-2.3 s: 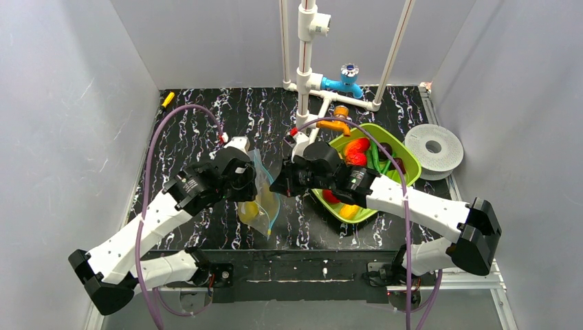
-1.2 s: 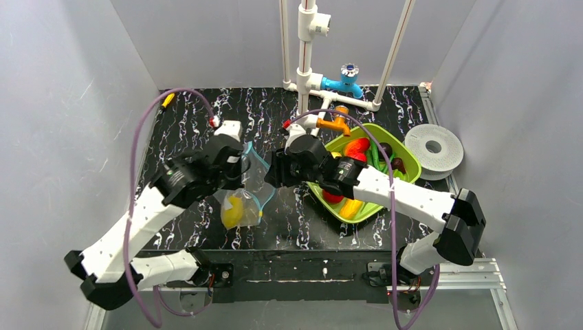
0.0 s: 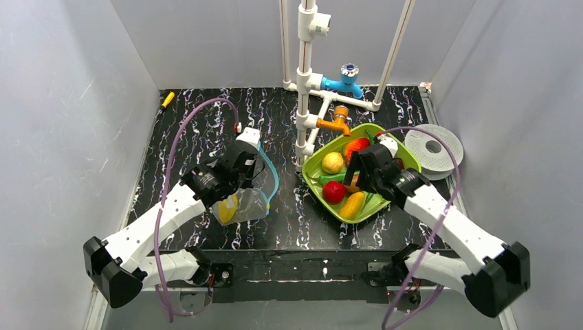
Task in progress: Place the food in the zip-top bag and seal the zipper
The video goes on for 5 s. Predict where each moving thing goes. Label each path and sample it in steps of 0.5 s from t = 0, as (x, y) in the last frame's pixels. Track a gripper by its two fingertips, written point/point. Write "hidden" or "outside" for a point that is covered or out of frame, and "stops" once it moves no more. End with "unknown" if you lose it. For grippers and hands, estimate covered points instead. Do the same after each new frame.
clear zip-top bag with blue zipper: (246, 188) (255, 179) (243, 180) (242, 179) (241, 178) (242, 178) (243, 178) (245, 178) (255, 179) (265, 179) (268, 180)
yellow star fruit: (228, 207) (234, 193) (228, 197) (227, 195) (227, 193) (227, 193) (227, 193) (230, 193) (244, 191) (256, 195) (257, 199)
red strawberry-like fruit: (357, 160) (356, 161) (356, 162) (355, 163) (355, 163) (359, 163) (328, 183) (289, 178) (266, 166) (264, 164) (264, 188)
robot's right gripper: (346, 177)/(372, 185) (350, 160)/(373, 170) (350, 160)/(369, 171) (346, 156)/(364, 168) (348, 158)/(361, 166) (353, 162)/(367, 170) (313, 194)/(329, 192) (271, 179)/(288, 173) (257, 170)/(274, 163) (254, 163)/(276, 153) (255, 165)/(278, 154)

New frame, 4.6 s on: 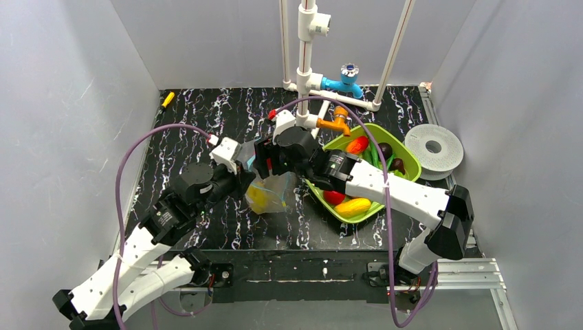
clear zip-top bag with blue zipper: (267, 180) (268, 180) (260, 176) (255, 174) (255, 174) (256, 174) (255, 173) (255, 172) (256, 173) (256, 179) (255, 186)
yellow star fruit: (258, 199) (256, 199) (254, 197) (252, 195) (252, 194) (251, 187) (250, 178) (250, 176) (250, 177) (253, 182) (257, 188)
red strawberry-like fruit: (267, 165) (263, 198) (259, 200) (255, 199) (255, 198) (254, 194) (252, 187) (251, 186) (252, 187) (251, 194) (250, 202)
long yellow-orange mango: (353, 208) (353, 208) (353, 208) (353, 208) (353, 208) (352, 208) (351, 207) (349, 204) (348, 197) (334, 191) (318, 184)
robot's left gripper: (254, 173)/(254, 173) (253, 171)/(253, 171) (242, 168)/(242, 168) (237, 166)/(237, 166) (237, 166)/(237, 166) (241, 162)/(241, 162) (240, 167)/(240, 167) (241, 167)/(241, 167) (241, 168)/(241, 168) (244, 170)/(244, 170) (244, 178)/(244, 178)
robot's right gripper: (254, 163)/(275, 154) (254, 165)/(278, 154) (282, 166)/(303, 156) (331, 186)/(354, 180) (343, 192)/(367, 192) (340, 191)/(365, 198) (343, 202)/(357, 210) (342, 209)/(357, 219) (345, 198)/(358, 206) (347, 187)/(361, 192) (325, 189)/(337, 190)

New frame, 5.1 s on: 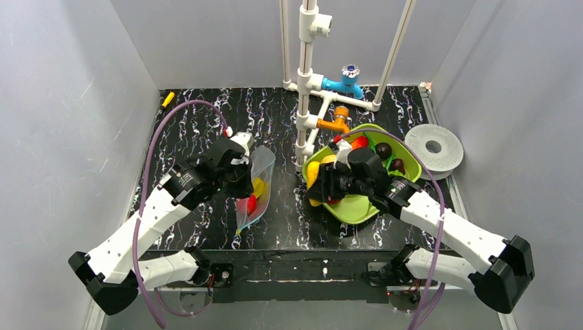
clear zip-top bag with blue zipper: (255, 188) (259, 191) (261, 195) stops
yellow star fruit: (258, 189) (259, 198) (259, 206) (254, 218) stops
red strawberry-like fruit: (250, 204) (254, 208) (258, 216) (264, 224) stops
long yellow-orange mango: (314, 183) (279, 196) (268, 194) (268, 183) (265, 211) (261, 204) (261, 202) (261, 204) stops
robot's right gripper: (306, 193)/(316, 190) (271, 211)/(278, 204) (264, 204)/(275, 199) (261, 196)/(273, 191) (260, 196)/(279, 187) (281, 184)/(300, 172) (332, 181)/(359, 175) (367, 156)/(392, 167) (381, 164)/(403, 179) (385, 176)/(403, 186) (383, 183)/(398, 191)

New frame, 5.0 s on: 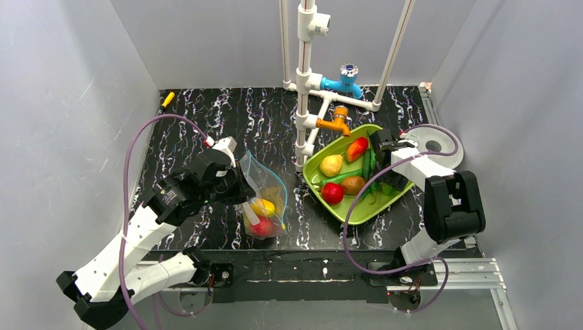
green star fruit: (390, 184) (390, 183) (385, 175) (367, 174) (308, 187) (277, 175) (263, 183) (263, 192) (263, 200) stops
robot's right gripper: (383, 181)/(400, 190) (384, 179)/(399, 187) (377, 173)/(393, 180) (349, 179)/(365, 181) (293, 208)/(305, 199) (266, 195)/(278, 184) (262, 195)/(276, 186) (259, 196)/(279, 184) (287, 182)/(308, 170) (358, 172)/(379, 176) (372, 175)/(382, 180)

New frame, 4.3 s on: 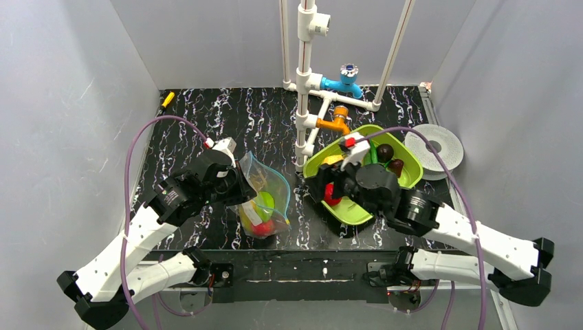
long green chili pepper: (374, 165) (374, 165) (374, 165) (374, 165) (374, 165) (379, 159) (375, 154) (359, 175) (338, 202) (318, 209) (300, 199)
robot's right gripper: (306, 178)/(329, 168) (366, 170)/(385, 177) (366, 171)/(376, 177) (360, 175)/(370, 181) (373, 166)/(387, 174) (373, 178)/(382, 183) (378, 169)/(378, 169) (371, 163)/(372, 164) (354, 203)/(354, 203) (338, 226)/(338, 226) (325, 220)/(326, 220)

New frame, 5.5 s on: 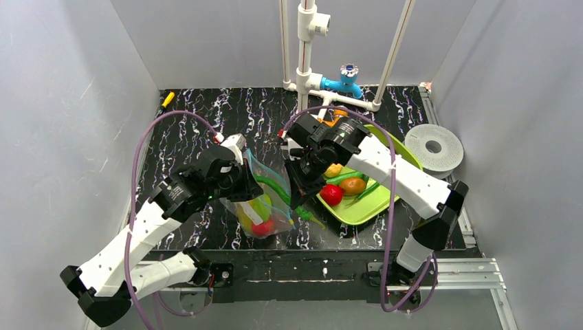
clear zip-top bag with blue zipper: (261, 198) (261, 197) (256, 196) (257, 197) (266, 201) (265, 201) (265, 201) (266, 199) (270, 196) (274, 194) (282, 190)
yellow star fruit: (246, 217) (246, 216) (239, 213) (238, 213) (244, 217) (243, 216) (243, 216) (245, 215) (250, 214) (256, 212) (264, 208)
red strawberry-like fruit: (262, 226) (262, 225) (260, 219) (259, 218) (259, 226) (259, 225) (259, 226) (261, 225) (266, 221) (272, 217) (280, 211)
long yellow-orange mango: (257, 210) (257, 209) (241, 205) (238, 205) (254, 211) (254, 211) (254, 211) (256, 211) (260, 208) (264, 206) (272, 202)
green star fruit: (260, 206) (260, 206) (255, 204) (254, 205) (261, 211) (261, 211) (261, 211) (262, 209) (266, 206) (270, 203) (278, 198)
long green chili pepper: (287, 197) (283, 195) (277, 192) (273, 193) (276, 198) (277, 198) (276, 199) (276, 199) (280, 197) (283, 195) (290, 191)
robot's left gripper: (262, 190)/(262, 190) (264, 189)/(264, 189) (263, 189)/(263, 189) (269, 194)/(269, 194) (268, 195)/(268, 195) (269, 194)/(269, 194) (269, 194)/(269, 194) (269, 194)/(269, 194) (269, 194)/(269, 194) (267, 193)/(267, 193) (283, 185)/(283, 185)
robot's right gripper: (295, 207)/(295, 207) (289, 203)/(290, 203) (267, 195)/(268, 195) (270, 195)/(276, 191) (277, 201)/(289, 193) (281, 208)/(293, 198) (283, 209)/(293, 202) (279, 214)/(286, 209) (281, 209)/(281, 209) (277, 199)/(278, 199) (282, 188)/(283, 188)

